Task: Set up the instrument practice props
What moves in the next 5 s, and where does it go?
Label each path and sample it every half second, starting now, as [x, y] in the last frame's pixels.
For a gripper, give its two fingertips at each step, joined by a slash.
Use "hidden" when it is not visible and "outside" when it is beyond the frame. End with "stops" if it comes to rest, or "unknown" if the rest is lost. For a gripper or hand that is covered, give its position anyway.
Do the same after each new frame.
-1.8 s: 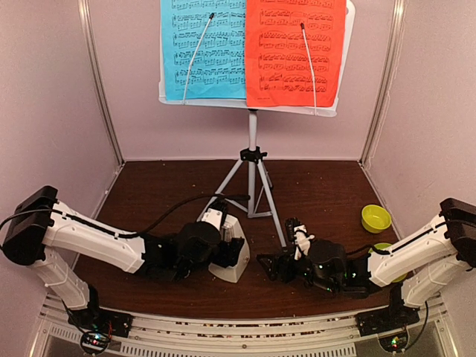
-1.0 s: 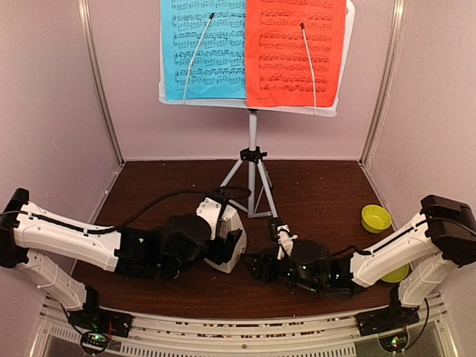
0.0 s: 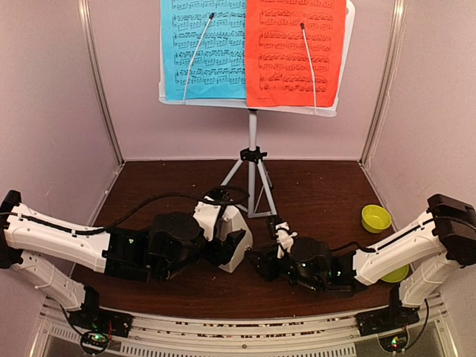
white metronome: [231, 239] [233, 237] [234, 237] [231, 238] [229, 234] [227, 233] [224, 231] [223, 233] [227, 234] [237, 238] [237, 246]
robot's left gripper: [220, 217]/[243, 231] [222, 216]/[245, 233] [224, 215]/[246, 232] [221, 217]/[241, 238] [214, 217]/[233, 241] [212, 217]/[229, 241] [209, 216]/[225, 244] [211, 214]/[231, 238] [216, 214]/[239, 227] [225, 219]/[250, 223] [225, 228]/[250, 231]
robot's right gripper: [247, 253]/[258, 249] [248, 251]/[254, 248] [250, 252]/[251, 252] [247, 252]/[248, 252] [246, 247]/[246, 247] [245, 246]/[245, 247] [245, 245]/[245, 245] [256, 221]/[256, 229] [272, 229]/[279, 236] [280, 233]/[294, 237] [280, 234]/[296, 237]

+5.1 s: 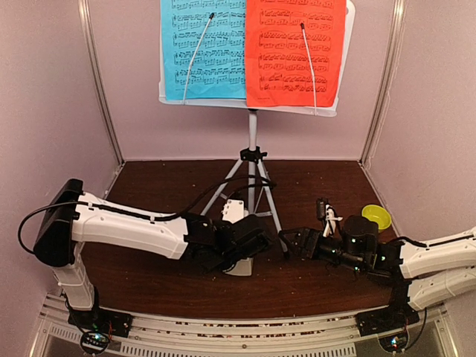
white metronome: [239, 247] [237, 259] [236, 268] [234, 270] stops
robot's left gripper: [227, 230]/[251, 232] [227, 238]/[248, 248] [233, 246]/[249, 263] [217, 236]/[238, 262] [215, 240]/[232, 262] [217, 243]/[231, 261] [218, 241]/[231, 259] [220, 242]/[229, 256] [220, 244]/[228, 259] [219, 244]/[228, 256] [220, 237]/[221, 240]
robot's right gripper: [280, 234]/[295, 237] [280, 223]/[297, 225] [263, 224]/[282, 224] [248, 227]/[268, 227] [234, 234]/[252, 234] [230, 235]/[247, 237] stops

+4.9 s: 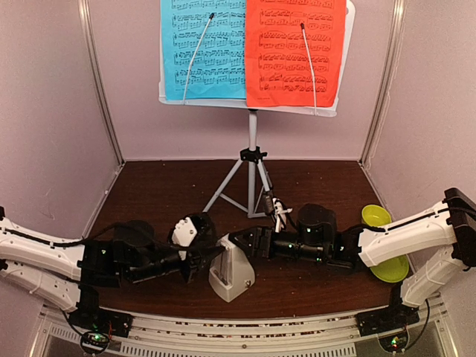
clear plastic metronome cover: [221, 263] [221, 263] [221, 263] [221, 263] [220, 261] [219, 255] [191, 239] [174, 233] [179, 243] stops
robot's left gripper: [218, 239]/[223, 247] [222, 240]/[234, 258] [220, 235]/[236, 251] [218, 243]/[230, 256] [218, 243]/[228, 255] [217, 233]/[227, 245] [180, 204]/[191, 212] [174, 221]/[186, 224] [180, 220]/[191, 223] [174, 213]/[193, 216] [169, 231]/[187, 237]
robot's right gripper: [231, 238]/[245, 237] [231, 238]/[245, 237] [231, 238]/[245, 237] [231, 238]/[245, 237] [231, 238]/[245, 237] [231, 237]/[244, 237] [230, 237]/[245, 236] [230, 237]/[245, 236] [230, 237]/[245, 236] [229, 237]/[246, 236] [236, 241]/[258, 235]

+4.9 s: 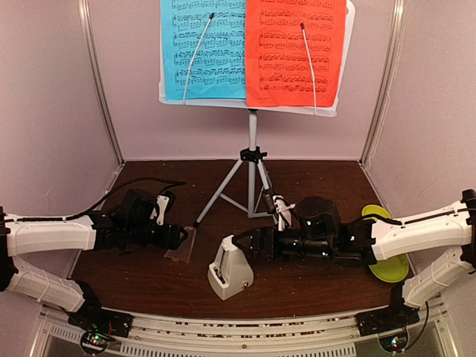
white metronome: [231, 269] [229, 267] [228, 266] [228, 261] [233, 257] [235, 256] [237, 255] [238, 255] stops
robot's left gripper: [169, 229]/[187, 235] [178, 236]/[193, 243] [191, 249]/[202, 254] [203, 259]/[211, 263] [209, 260]/[217, 263] [208, 250]/[219, 255] [212, 247]/[223, 253] [213, 246]/[224, 252] [213, 246]/[224, 252] [213, 246]/[224, 252] [203, 235]/[219, 243]
robot's right gripper: [234, 239]/[255, 235] [255, 261]/[272, 254] [245, 280]/[254, 276] [247, 264]/[254, 263] [247, 248]/[256, 247] [249, 254]/[271, 244] [248, 251]/[274, 235] [239, 251]/[264, 237] [238, 244]/[256, 236] [244, 246]/[259, 239] [236, 249]/[260, 239]

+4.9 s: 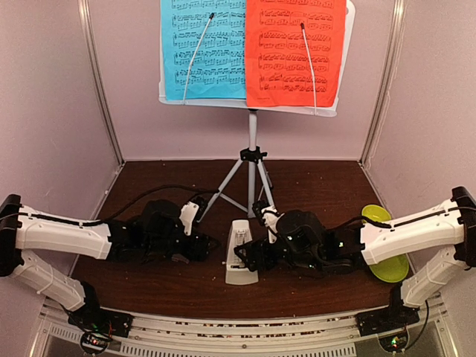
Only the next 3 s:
robot's left gripper: [204, 236]/[219, 244] [192, 230]/[213, 239] [170, 216]/[191, 221] [145, 202]/[167, 206] [137, 188]/[162, 192] [122, 208]/[149, 206] unknown
robot's right gripper: [236, 250]/[260, 239] [257, 246]/[282, 238] [286, 237]/[313, 231] [312, 203]/[338, 200] [333, 189]/[354, 187] [332, 210]/[353, 208] unknown

